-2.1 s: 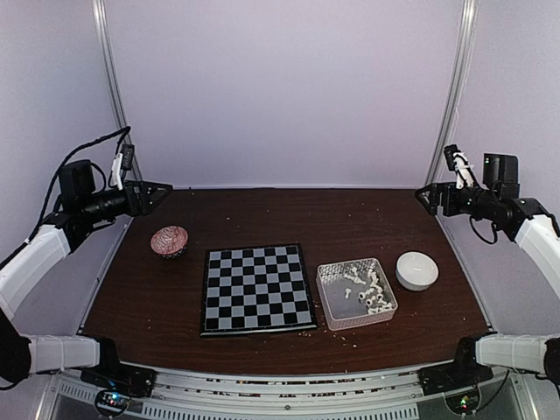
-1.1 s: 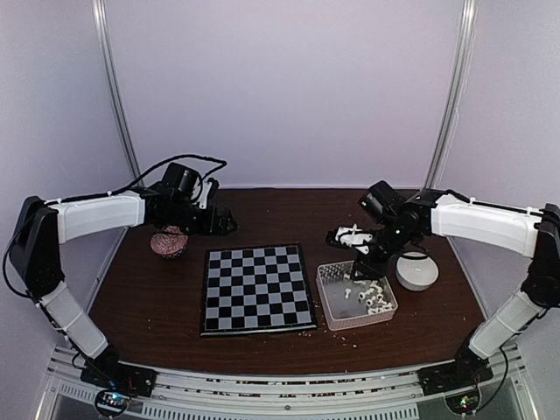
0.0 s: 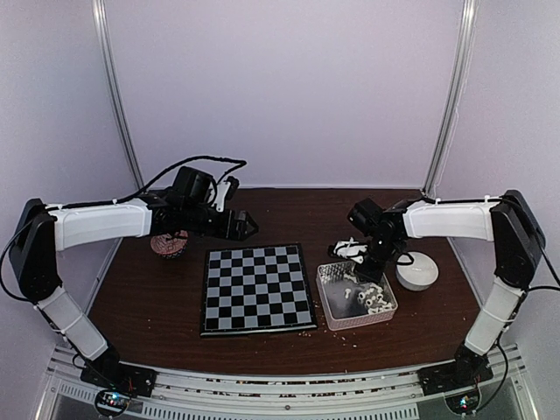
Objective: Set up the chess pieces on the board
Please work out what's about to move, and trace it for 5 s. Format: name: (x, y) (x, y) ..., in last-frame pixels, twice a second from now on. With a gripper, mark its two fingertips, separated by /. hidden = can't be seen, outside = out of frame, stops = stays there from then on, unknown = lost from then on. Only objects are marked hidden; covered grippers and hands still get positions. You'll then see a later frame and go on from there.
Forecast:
robot's left gripper: (233, 227)/(258, 230) (234, 228)/(259, 231) (237, 230)/(262, 233) (255, 233)/(277, 243) (253, 228)/(274, 239) (252, 228)/(274, 239) (252, 232)/(274, 244) (264, 244)/(282, 260) (264, 243)/(282, 260) (259, 244)/(278, 261) (255, 244)/(275, 260)
robot's right gripper: (360, 282)/(362, 276) (361, 284)/(363, 280) (363, 283)/(363, 283) (367, 274)/(367, 274) (362, 287)/(366, 278) (357, 287)/(359, 283) (361, 280)/(362, 279) (359, 280)/(361, 276) (360, 297)/(361, 291) (355, 295)/(351, 287) (354, 301)/(348, 293)

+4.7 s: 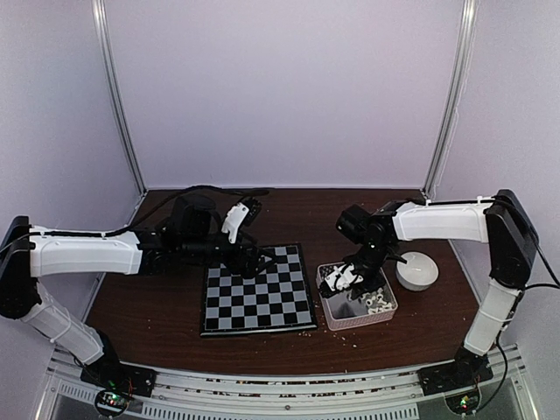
white pawn: (350, 295) hidden (353, 291) (353, 292) (354, 294) hidden hidden (308, 263) hidden hidden (310, 276)
robot's left gripper: (257, 243)/(277, 260) (254, 246)/(274, 262) (254, 246)/(274, 262) (255, 245)/(275, 261) (255, 246)/(275, 262) (256, 244)/(275, 260) (283, 259)/(289, 284) (301, 267)/(302, 283) (305, 268)/(305, 279) (310, 272)/(310, 276) (309, 274)/(309, 279)
robot's right gripper: (353, 298)/(348, 291) (351, 298)/(345, 289) (360, 290)/(353, 281) (358, 291)/(352, 283) (360, 295)/(356, 289) (360, 286)/(359, 282) (328, 258)/(328, 256) (312, 276)/(311, 274) (312, 282)/(311, 280) stops

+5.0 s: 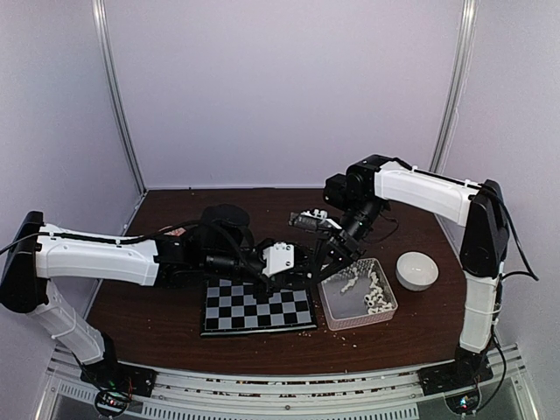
white pawn: (310, 276) (310, 276) (309, 276) (307, 276) (307, 276) (300, 278) (263, 283) hidden hidden hidden hidden
robot's left gripper: (309, 274)/(309, 279) (309, 272)/(309, 279) (309, 273)/(309, 280) (308, 273)/(308, 281) (307, 274)/(308, 282) (305, 277)/(305, 277) (249, 283)/(249, 284) (211, 302)/(212, 303) (213, 312)/(213, 312) stops
robot's right gripper: (315, 281)/(313, 280) (313, 281)/(311, 280) (312, 281)/(311, 280) (311, 281)/(310, 281) (309, 281)/(308, 281) (315, 279)/(310, 276) (353, 248)/(354, 240) (352, 241)/(359, 229) stops

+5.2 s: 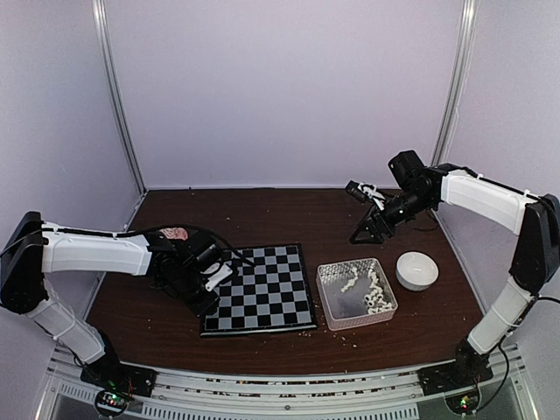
white pawn: (354, 271) (354, 271) (354, 271) hidden hidden hidden hidden hidden (333, 270) (329, 286) (325, 301)
robot's left gripper: (209, 307)/(214, 312) (206, 286)/(216, 297) (256, 231)/(267, 238) (271, 233)/(281, 239) (275, 237)/(285, 243) (279, 241)/(289, 247) (281, 243)/(290, 249) (282, 245)/(292, 252) (282, 273)/(286, 294) (311, 274)/(310, 295) (321, 289)/(317, 310)
robot's right gripper: (351, 241)/(357, 229) (354, 244)/(359, 232) (364, 288)/(365, 277) (360, 284)/(362, 273) (352, 274)/(355, 266) (356, 273)/(359, 267) (352, 272)/(357, 267) (356, 268)/(357, 267) (344, 269)/(344, 268) (327, 302)/(327, 301) (333, 306)/(332, 306)

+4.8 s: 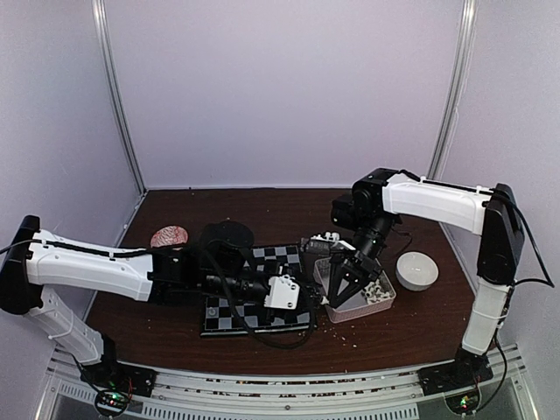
white pawn: (326, 301) (323, 300) (321, 298) (319, 297) (281, 246) (285, 216) (285, 218) (285, 219) (284, 221) (300, 244) (263, 286)
robot's left gripper: (319, 287)/(316, 308) (324, 296)/(320, 311) (324, 299)/(323, 306) (317, 294)/(317, 299) (277, 248)/(279, 249) (282, 218)/(283, 220) (284, 220)/(285, 222) (284, 221)/(285, 222) (282, 218)/(285, 224) (224, 218)/(239, 226) (155, 193)/(188, 194)
robot's right gripper: (332, 307)/(332, 306) (332, 306)/(331, 306) (331, 307)/(330, 307) (338, 292)/(330, 290) (339, 203)/(341, 191) (298, 216)/(302, 208) (290, 214)/(292, 208) (287, 219)/(288, 216) (287, 219)/(288, 218) (303, 234)/(303, 233) (267, 287)/(267, 285)

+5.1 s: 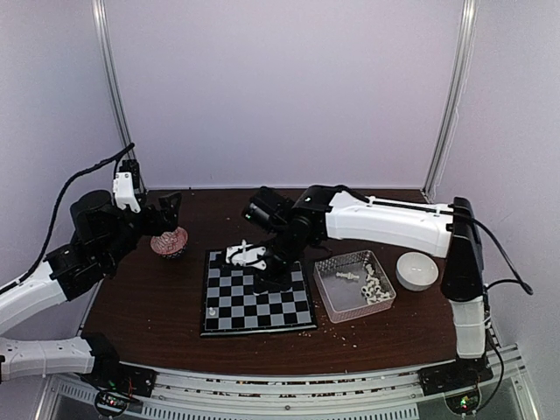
white pawn: (256, 292) hidden (298, 297) (298, 295) (299, 303) stops
robot's left gripper: (147, 195)/(181, 195) (137, 208)/(169, 205) (141, 210)/(173, 208) (151, 215)/(183, 215) (152, 215)/(184, 215) (152, 215)/(184, 215) (153, 215)/(185, 216) (160, 216)/(192, 217) (194, 206)/(215, 212) (213, 211)/(232, 219) (215, 212)/(233, 220)
robot's right gripper: (256, 291)/(256, 289) (223, 299)/(223, 297) (270, 310)/(270, 308) (301, 295)/(302, 293) (298, 301)/(299, 300) (299, 302)/(300, 301) (301, 309)/(302, 301) (309, 288)/(310, 275) (360, 255)/(364, 248) (359, 273)/(363, 264) (355, 279)/(359, 272)

